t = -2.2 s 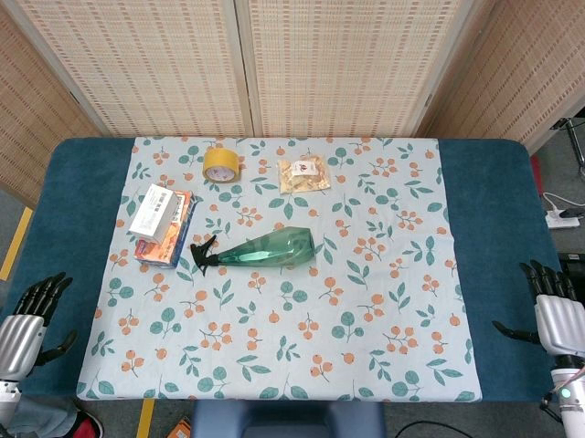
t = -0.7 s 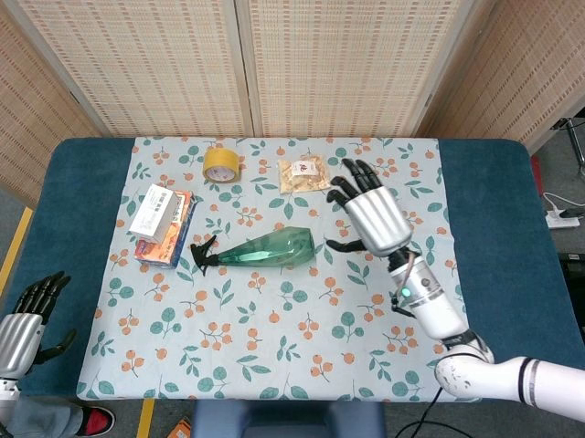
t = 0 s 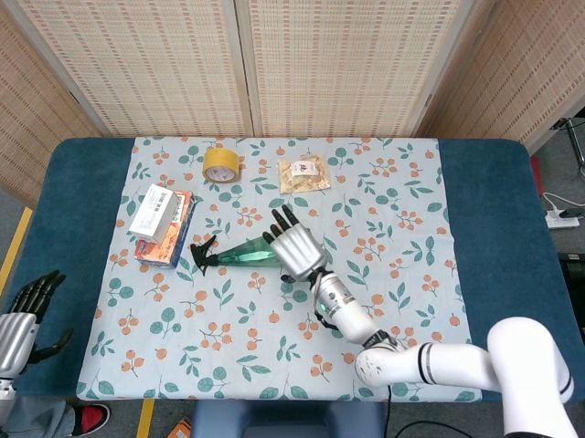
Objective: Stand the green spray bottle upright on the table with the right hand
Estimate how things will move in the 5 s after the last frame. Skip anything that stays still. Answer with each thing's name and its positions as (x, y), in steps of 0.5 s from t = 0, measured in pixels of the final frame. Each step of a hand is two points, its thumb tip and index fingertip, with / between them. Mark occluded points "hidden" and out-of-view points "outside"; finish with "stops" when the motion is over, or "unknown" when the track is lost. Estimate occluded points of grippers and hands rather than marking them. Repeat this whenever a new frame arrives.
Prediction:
green spray bottle: (262, 250) (262, 250) (262, 250) (262, 250) (262, 250) (263, 252) (261, 248) (281, 230) (311, 216) (352, 226) (341, 236)
left robot hand: (71, 329)/(65, 276) (67, 328)/(59, 274) (64, 327)/(55, 272) (63, 327)/(54, 272) (61, 328)/(49, 272) (59, 330)/(46, 274) (58, 330)/(46, 275) (60, 330)/(48, 275) (63, 329)/(51, 275) (71, 324)/(59, 270) (71, 323)/(60, 268)
right robot hand: (282, 278)/(264, 235) (267, 273)/(242, 221) (252, 272)/(227, 223) (247, 273)/(225, 231) (246, 271)/(227, 236) (247, 270)/(229, 241) (244, 264)/(227, 232) (265, 245)/(264, 211) (299, 229)/(313, 193) (346, 236)/(358, 195) (334, 243)/(343, 205)

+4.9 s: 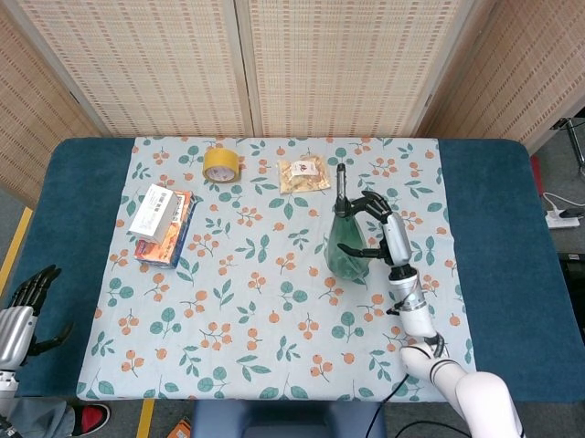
green spray bottle: (346, 238) (324, 225) (312, 230) (309, 244) (310, 253) (316, 258) (320, 259) (324, 259) stops
left robot hand: (72, 323)/(60, 268) (69, 322)/(57, 267) (73, 320)/(62, 266) (74, 320)/(62, 266) (75, 321)/(64, 266) (77, 321)/(65, 267) (77, 321)/(65, 267) (79, 322)/(67, 267) (83, 324)/(71, 268) stops
right robot hand: (338, 245)/(347, 206) (315, 235)/(325, 201) (303, 238)/(311, 206) (298, 250)/(306, 220) (299, 261)/(305, 231) (308, 268)/(318, 234) (315, 271)/(326, 233) (319, 276)/(329, 230) (331, 285)/(338, 228) (374, 298)/(377, 234) (472, 269)/(498, 212)

